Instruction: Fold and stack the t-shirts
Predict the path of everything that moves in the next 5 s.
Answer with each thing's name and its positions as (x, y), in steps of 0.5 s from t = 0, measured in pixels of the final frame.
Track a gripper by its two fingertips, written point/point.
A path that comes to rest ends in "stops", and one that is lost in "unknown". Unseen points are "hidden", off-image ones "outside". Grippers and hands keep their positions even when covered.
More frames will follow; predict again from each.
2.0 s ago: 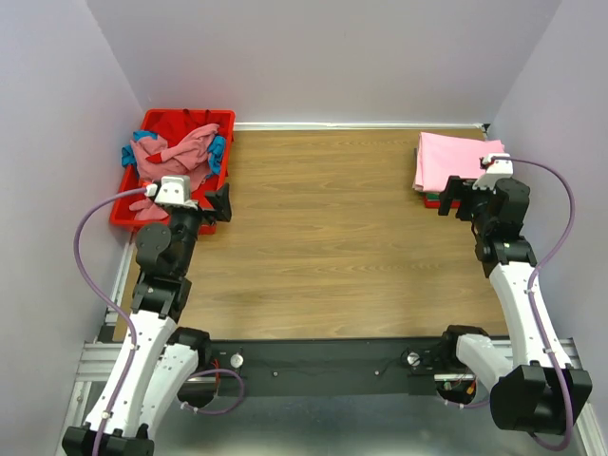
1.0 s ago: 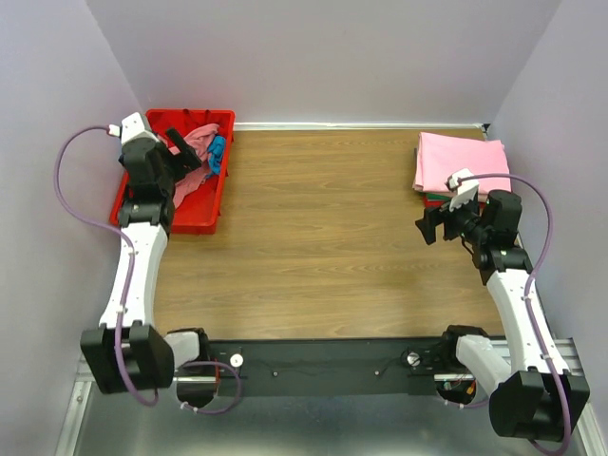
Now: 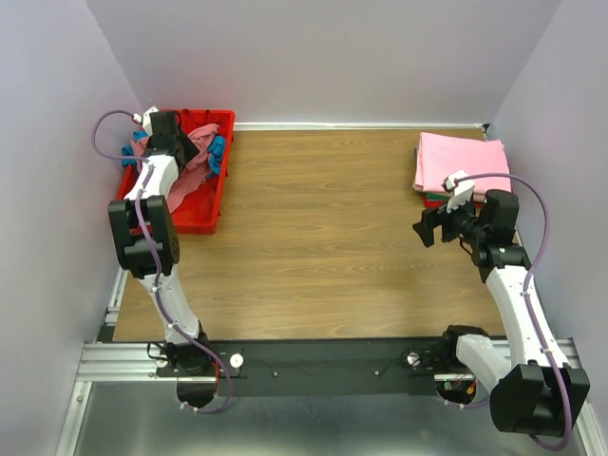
red t-shirt: (179, 142) (188, 142) (198, 141) (205, 144) (216, 158) (237, 180) stops
dusty pink t-shirt: (174, 164) (171, 157) (169, 149) (156, 130) (155, 107) (168, 117) (177, 150) (176, 164) (165, 169) stops
blue t-shirt: (176, 154) (181, 162) (187, 169) (177, 177) stops
robot's left gripper: (178, 161)/(191, 150) (180, 149)/(180, 149) (147, 91)/(147, 91) (117, 40)/(117, 40) outside outside (113, 74)/(114, 73) (157, 114)/(182, 100) (221, 131)/(246, 133) (223, 144)/(244, 148) (227, 150)/(227, 150)

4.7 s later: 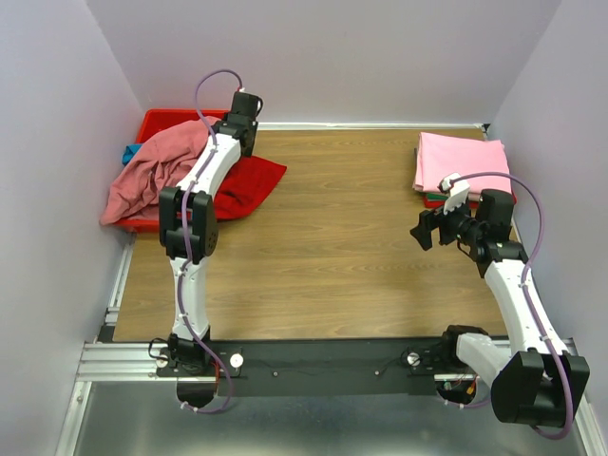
red t-shirt: (237, 180) (237, 179) (234, 171) (236, 173) (237, 175) (237, 176) (235, 170) (192, 155) (234, 160) (285, 200) (310, 245)
dusty pink t-shirt: (165, 169) (159, 167) (144, 153) (142, 166) (141, 177) (141, 177) (141, 177) hidden (141, 177) stops
blue t-shirt: (173, 178) (176, 178) (190, 180) (192, 178) stops
robot's left gripper: (223, 148)/(238, 151) (221, 146)/(221, 146) (96, 91)/(96, 91) (130, 149)/(155, 136) (216, 145)/(242, 144) (231, 173)/(236, 174) (219, 115)/(219, 115) outside (225, 43)/(225, 43) (281, 131)/(281, 131) (294, 205)/(317, 221)

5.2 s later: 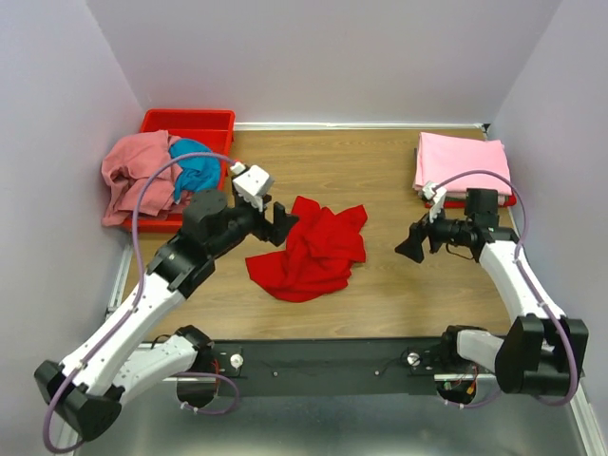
red t-shirt: (310, 253) (310, 253) (310, 253) (310, 253) (317, 247) (329, 248) (332, 249) (333, 249) (335, 247) (337, 227) (318, 165)
robot's left gripper: (272, 199)/(299, 217) (250, 203)/(281, 214) (199, 197)/(236, 196) (188, 199)/(225, 195) (222, 196)/(257, 203) (267, 210)/(294, 224) (292, 234)/(314, 250) (303, 250)/(320, 265) (309, 260)/(309, 260) (303, 226)/(303, 226) (275, 135)/(275, 135)
robot's right gripper: (394, 249)/(410, 229) (344, 261)/(348, 234) (320, 269)/(323, 239) (323, 244)/(324, 241) (357, 201)/(357, 201) (421, 227)/(421, 227) (424, 240)/(424, 240) (423, 241)/(423, 241) (420, 232)/(420, 232) (411, 202)/(411, 202) (406, 134)/(406, 134)

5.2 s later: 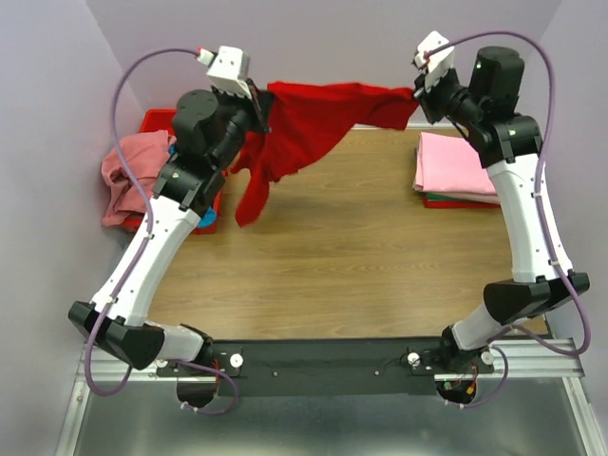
red t-shirt: (305, 130) (326, 223) (334, 249) (340, 259) (341, 261) (341, 261) (341, 260) (343, 257) (349, 246) (360, 234) (364, 230)
robot's left gripper: (271, 92)/(271, 92) (308, 195)/(310, 196) (308, 260)/(329, 270) (276, 252)/(298, 251) (274, 268)/(293, 265) stops
robot's right gripper: (411, 92)/(411, 92) (418, 194)/(418, 194) (414, 271)/(431, 245) (360, 259)/(367, 235) (338, 266)/(343, 246) (339, 253)/(340, 249) (341, 239)/(341, 239) (357, 225)/(357, 225) (379, 195)/(379, 195) (394, 182)/(394, 182) (397, 180)/(397, 180)

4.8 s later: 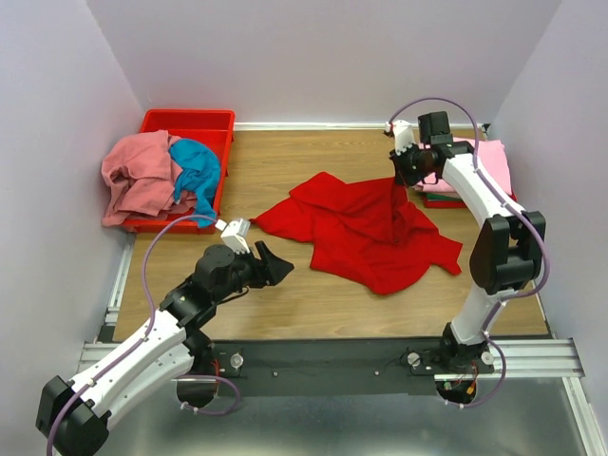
red t-shirt: (364, 230) (365, 229) (367, 227) (368, 228) (368, 228) (368, 228) (368, 228) (368, 228) (369, 225) (373, 222) (373, 222)
robot's left gripper: (276, 266)/(293, 264) (276, 265)/(294, 263) (276, 264)/(294, 262) (278, 262)/(296, 260) (279, 260)/(297, 258) (279, 262)/(297, 260) (279, 262)/(297, 260) (279, 262)/(297, 260) (283, 262)/(302, 260) (302, 234)/(321, 234) (334, 194)/(350, 209)
robot's right gripper: (396, 181)/(396, 181) (398, 178)/(398, 178) (398, 176)/(400, 174) (396, 185)/(405, 179) (382, 214)/(390, 206) (378, 214)/(385, 207) (380, 213)/(385, 209) (383, 204)/(383, 204) (388, 165)/(388, 165) (393, 150)/(393, 150) (392, 150)/(392, 150)

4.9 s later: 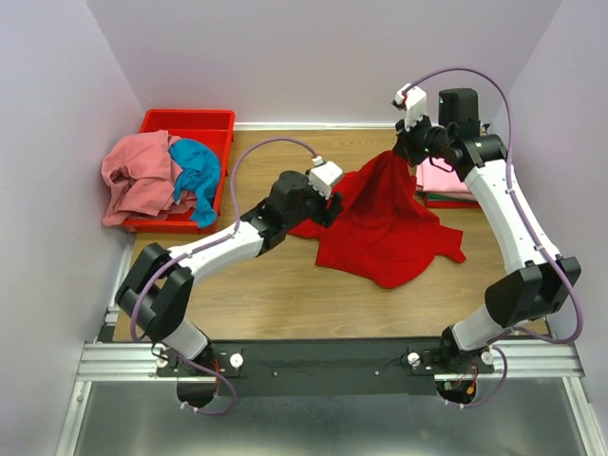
red t-shirt: (373, 222) (373, 222) (374, 221) (364, 210) (323, 139) (303, 159) (292, 233) (286, 240) (279, 243) (274, 246) (269, 249)
robot's left gripper: (326, 194)/(343, 208) (341, 191)/(356, 205) (350, 194)/(356, 198) (324, 156)/(324, 156) (274, 38)/(274, 38) (264, 47)/(264, 47) (328, 303)/(328, 303) (290, 236)/(290, 236) (250, 234)/(250, 234) (223, 235)/(223, 235) (209, 239)/(209, 239)
robot's right gripper: (392, 150)/(392, 150) (391, 151)/(391, 151) (391, 151)/(391, 151) (397, 137)/(397, 137) (389, 58)/(389, 58) (443, 74)/(443, 74) (394, 234)/(396, 230) (362, 252)/(367, 242) (324, 258)/(330, 247) (311, 266)/(320, 254) (310, 262)/(318, 251)

